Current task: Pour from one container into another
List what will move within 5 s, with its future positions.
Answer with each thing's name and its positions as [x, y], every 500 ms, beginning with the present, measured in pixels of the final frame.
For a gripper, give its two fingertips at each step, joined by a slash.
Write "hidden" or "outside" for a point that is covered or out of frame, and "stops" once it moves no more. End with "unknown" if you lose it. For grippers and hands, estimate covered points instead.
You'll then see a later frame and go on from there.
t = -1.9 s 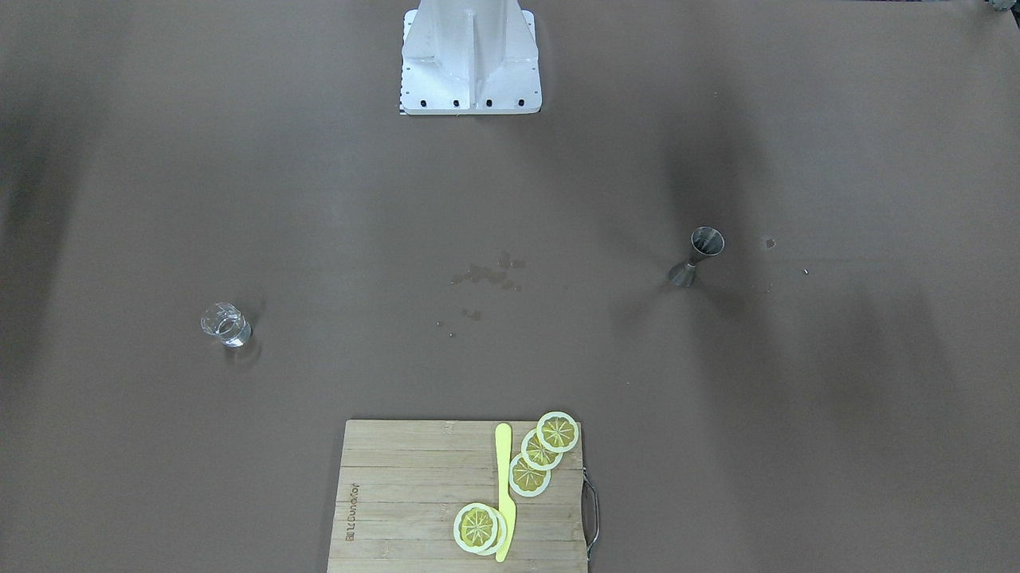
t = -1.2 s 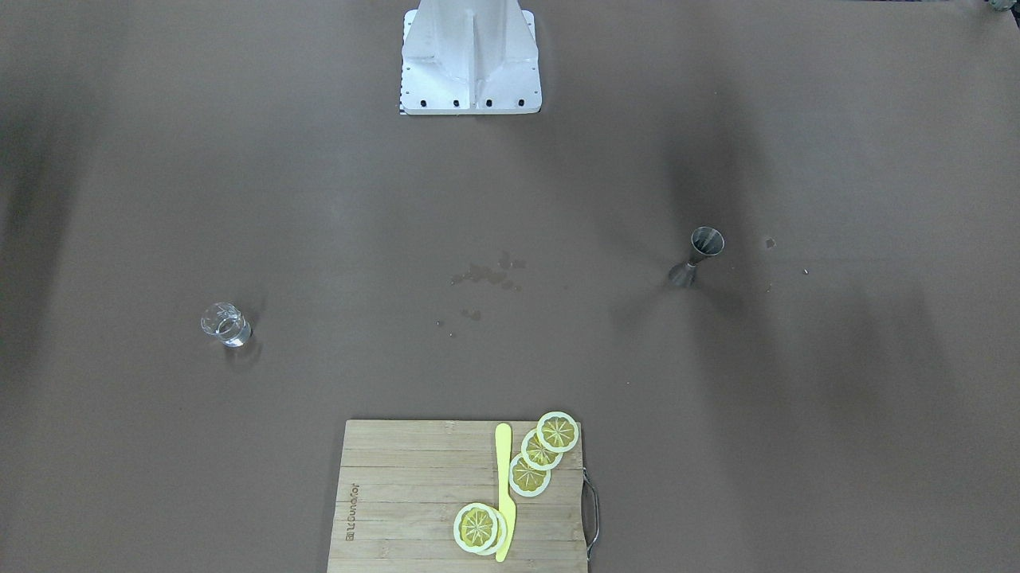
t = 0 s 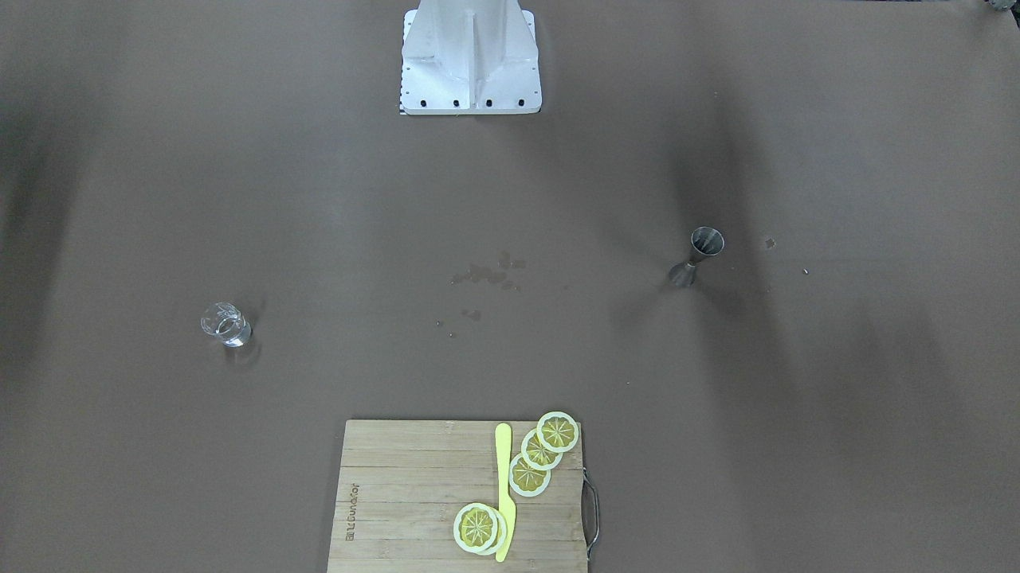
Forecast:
robot's left gripper: outside outside outside outside outside outside outside outside outside outside/[982, 236] outside/[973, 270]
robot's right gripper: outside outside outside outside outside [21, 262]/outside [63, 279]/outside [115, 284]/[59, 335] [146, 286]/[103, 340] [173, 266]/[142, 321] [155, 261]/[126, 316]

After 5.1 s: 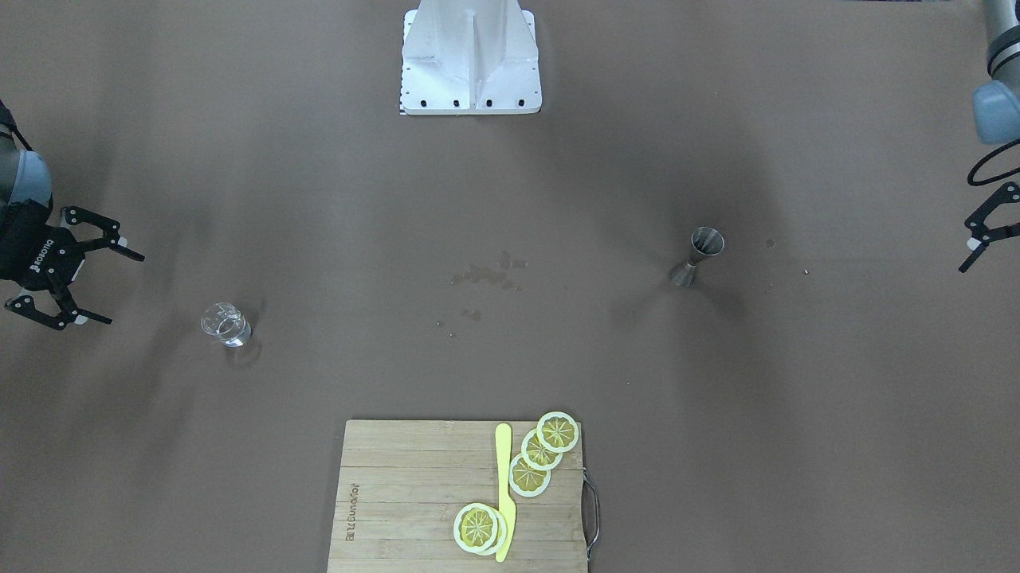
robot's left gripper: outside/[970, 273] [948, 315]/[876, 276] [874, 269]/[807, 237] [877, 226]/[808, 201] [874, 218]/[805, 193] [859, 209]/[791, 183] [810, 198]/[749, 171] [764, 177]/[707, 156] [758, 167]/[702, 156] [740, 184]/[689, 185] [739, 193]/[690, 193]
robot's right gripper: [155, 262]/[125, 318] [160, 287]/[130, 344] [184, 284]/[159, 339] [191, 284]/[169, 338] [213, 295]/[194, 348] [232, 298]/[215, 350] [241, 300]/[223, 351] [245, 302]/[228, 352] [255, 303]/[238, 353] [256, 306]/[241, 352] [258, 313]/[248, 346]

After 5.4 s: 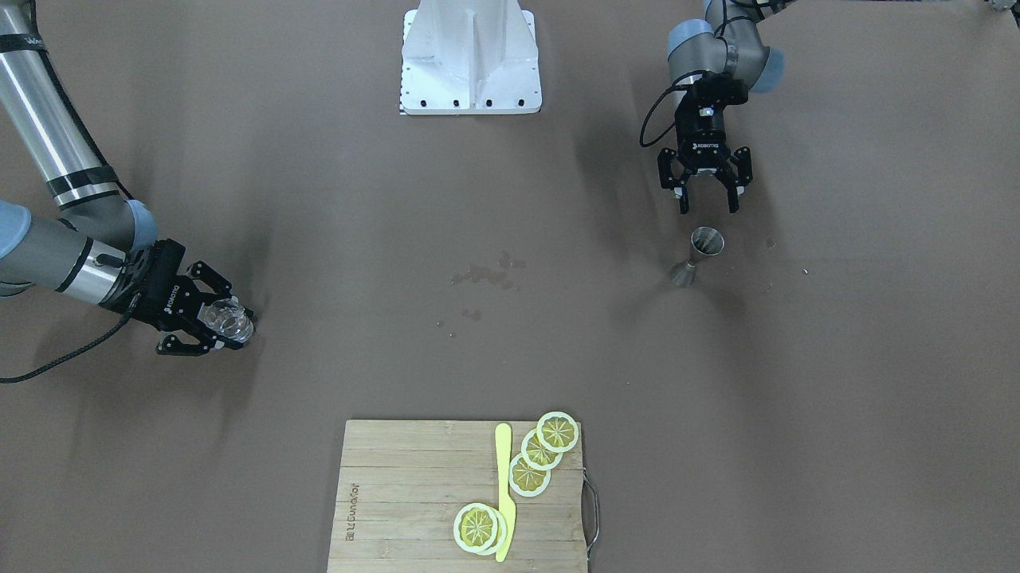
clear glass cup: [228, 322] [212, 325] [197, 328] [186, 333] [177, 337] [177, 336] [177, 335] [187, 316] [202, 288] [231, 249] [252, 223]
steel jigger: [696, 256] [696, 256] [696, 256] [696, 256] [694, 256] [676, 253] [658, 249] [622, 257] [578, 269] [532, 285] [515, 292]
robot's left gripper: [734, 210]/[687, 210] [732, 240]/[687, 243] [731, 261]/[688, 265] [724, 270]/[684, 275] [712, 276]/[687, 279] [705, 277]/[693, 278] [678, 270]/[665, 271] [625, 286]/[611, 286] [586, 301]/[570, 299] [536, 319]/[521, 316] [517, 328]/[503, 323]
robot's right gripper: [260, 316]/[251, 343] [251, 315]/[243, 343] [234, 319]/[224, 349] [217, 328]/[205, 360] [221, 331]/[208, 364] [224, 334]/[210, 368] [221, 331]/[205, 366] [230, 326]/[213, 363] [246, 295]/[228, 331] [273, 250]/[257, 287] [298, 218]/[285, 253]

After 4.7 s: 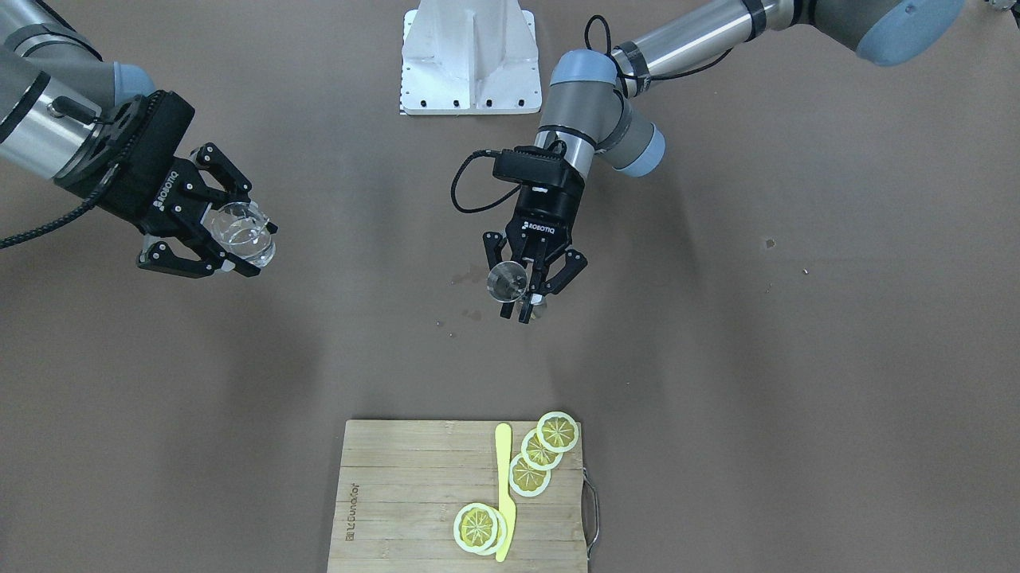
clear glass cup: [242, 234] [256, 217] [273, 206] [315, 255] [342, 263] [368, 268] [387, 253] [401, 228] [397, 211] [383, 203] [375, 199]
steel jigger: [516, 291] [514, 293] [512, 294] [518, 287] [493, 268] [468, 250] [456, 244] [454, 243] stops
robot's left gripper: [523, 324]/[508, 320] [517, 328]/[503, 324] [518, 324]/[504, 319] [522, 320]/[508, 315] [500, 309]/[487, 304] [471, 283]/[459, 277] [454, 275]/[442, 269] stops
robot's right gripper: [283, 237]/[268, 273] [300, 209]/[289, 244] [307, 226]/[302, 261] [335, 260]/[332, 297] [351, 269]/[350, 306] [377, 273]/[377, 311] [392, 265]/[394, 302] [406, 224]/[411, 259] [393, 208]/[398, 242] [380, 208]/[383, 242] [377, 200]/[380, 235]

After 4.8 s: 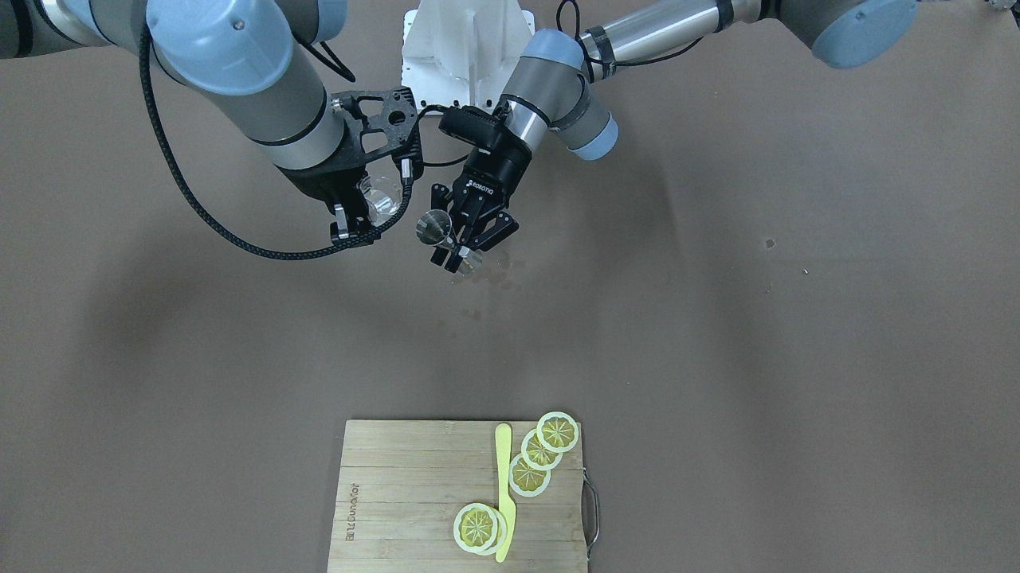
clear glass cup: [375, 197] [376, 201] [378, 204] [383, 211] [393, 224] [387, 220] [382, 216] [384, 212] [397, 205] stops
robot's right gripper: [376, 203]/[380, 238] [381, 200]/[384, 235] [380, 198]/[382, 233] [385, 204]/[387, 239] [392, 214]/[393, 251] [382, 209]/[381, 246] [380, 204]/[379, 242] [385, 201]/[382, 238] [392, 195]/[390, 231] [392, 189]/[391, 225] [388, 186]/[386, 221]

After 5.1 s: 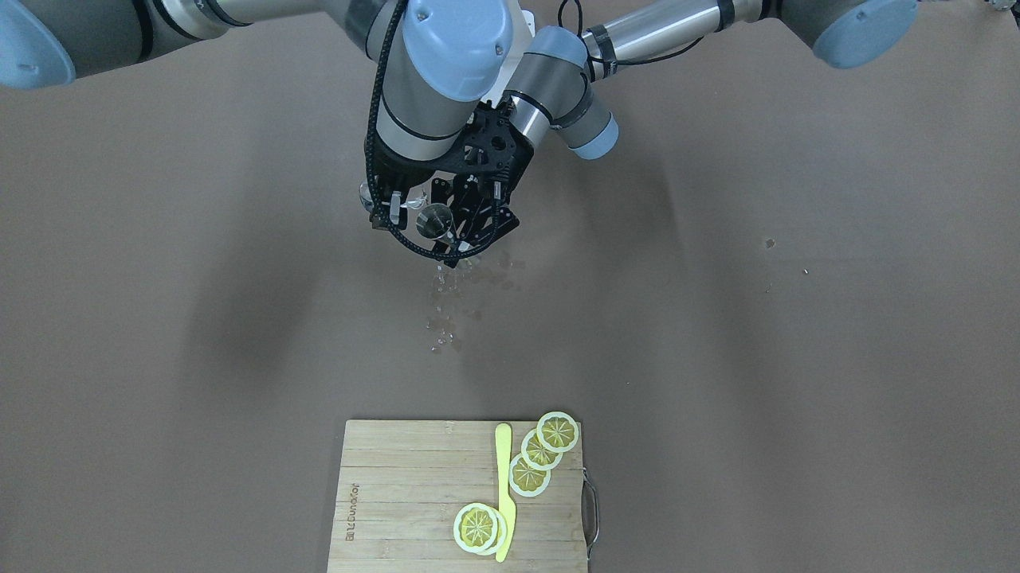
clear glass cup: [394, 197] [387, 194] [381, 190] [350, 200] [313, 213] [280, 225] [253, 236] [226, 247] [203, 261] [189, 283] [188, 288]
steel jigger: [448, 236] [447, 232] [446, 228] [464, 226] [486, 223] [528, 222] [612, 223] [696, 224] [759, 226] [775, 229] [791, 236]
robot's left gripper: [447, 268]/[436, 262] [445, 265]/[434, 259] [443, 260]/[432, 254] [456, 260]/[445, 253] [470, 261]/[459, 254] [512, 264]/[500, 258] [596, 269]/[583, 264] [698, 261]/[684, 257] [766, 261]/[751, 259] [785, 261]/[770, 261] [800, 266]/[785, 267]
robot's right gripper: [387, 186]/[385, 221] [385, 186]/[384, 222] [380, 184]/[378, 219] [357, 199]/[355, 235] [323, 215]/[320, 250] [291, 233]/[285, 268] [276, 246]/[268, 279] [255, 252]/[244, 283] [236, 266]/[221, 296] [225, 290]/[207, 319] [228, 286]/[213, 315]

